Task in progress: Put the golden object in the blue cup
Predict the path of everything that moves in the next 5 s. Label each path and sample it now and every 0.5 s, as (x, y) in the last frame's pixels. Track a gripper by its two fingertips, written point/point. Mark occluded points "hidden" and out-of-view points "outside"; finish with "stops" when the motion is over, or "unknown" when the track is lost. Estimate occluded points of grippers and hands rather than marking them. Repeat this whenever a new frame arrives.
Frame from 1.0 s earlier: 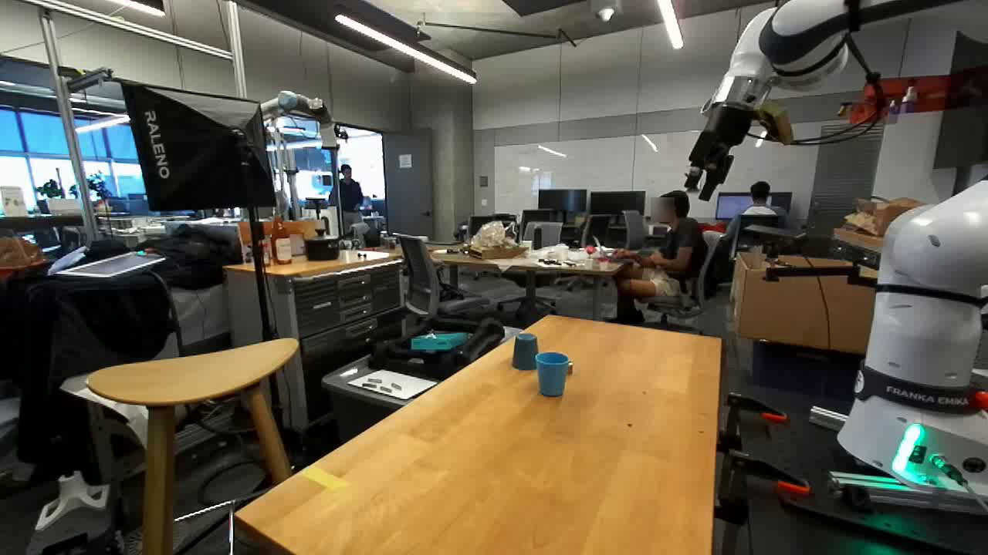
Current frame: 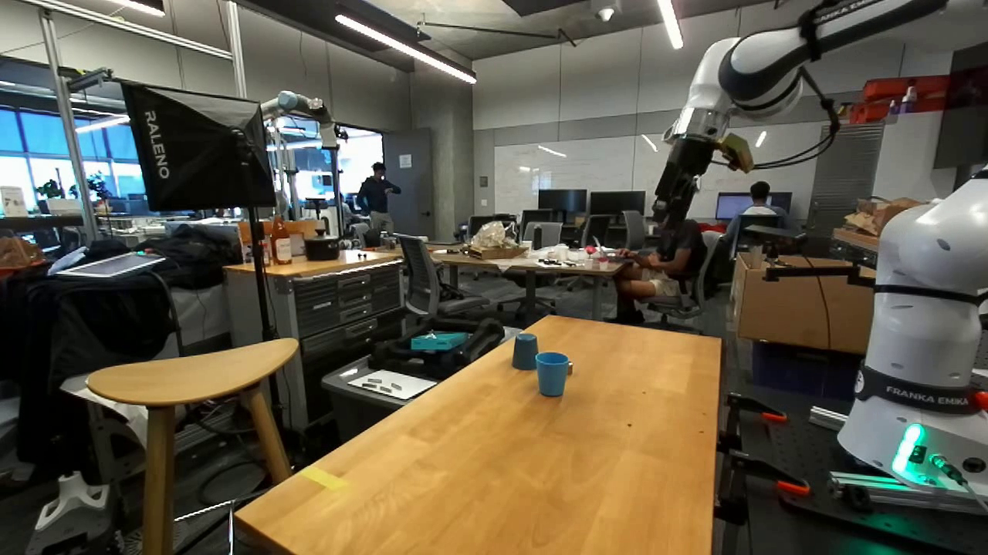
small golden object: (568, 368) (568, 368) (568, 368) (568, 368) (568, 368) (568, 367) (567, 362) (556, 344) (553, 346) (552, 353) (551, 359)
black robot gripper: (658, 220)/(672, 228) (613, 279)/(629, 283) (588, 326)/(610, 322) (578, 354)/(598, 346) (562, 362)/(584, 358) (558, 368)/(574, 366) (561, 363)/(570, 361) (552, 347)/(561, 346) (549, 349)/(558, 348) (549, 356)/(557, 354) (548, 362)/(556, 361)

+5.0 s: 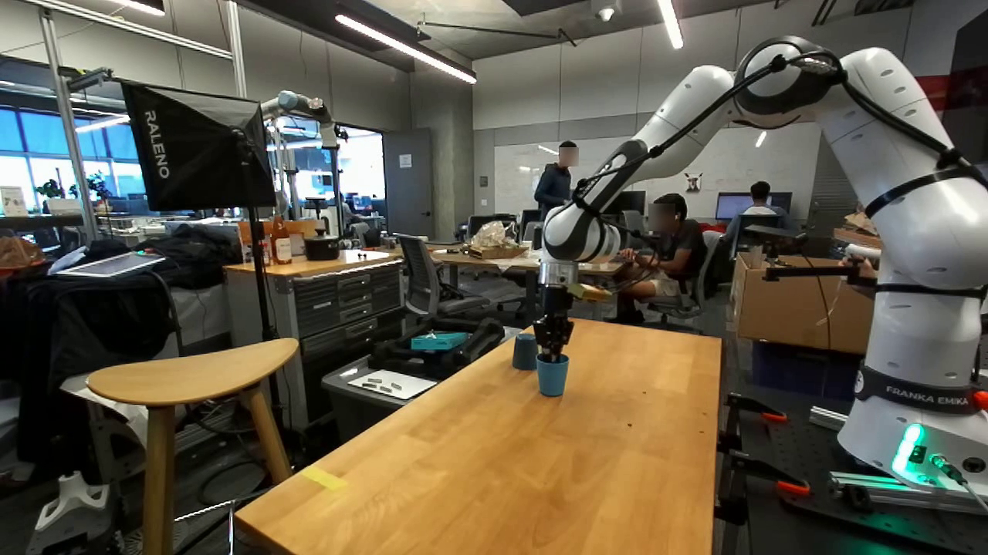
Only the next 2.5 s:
black robot gripper: (548, 362)/(556, 361) (548, 366)/(556, 364) (548, 369)/(556, 367) (545, 367)/(556, 365) (542, 356)/(551, 352) (539, 345)/(546, 339)

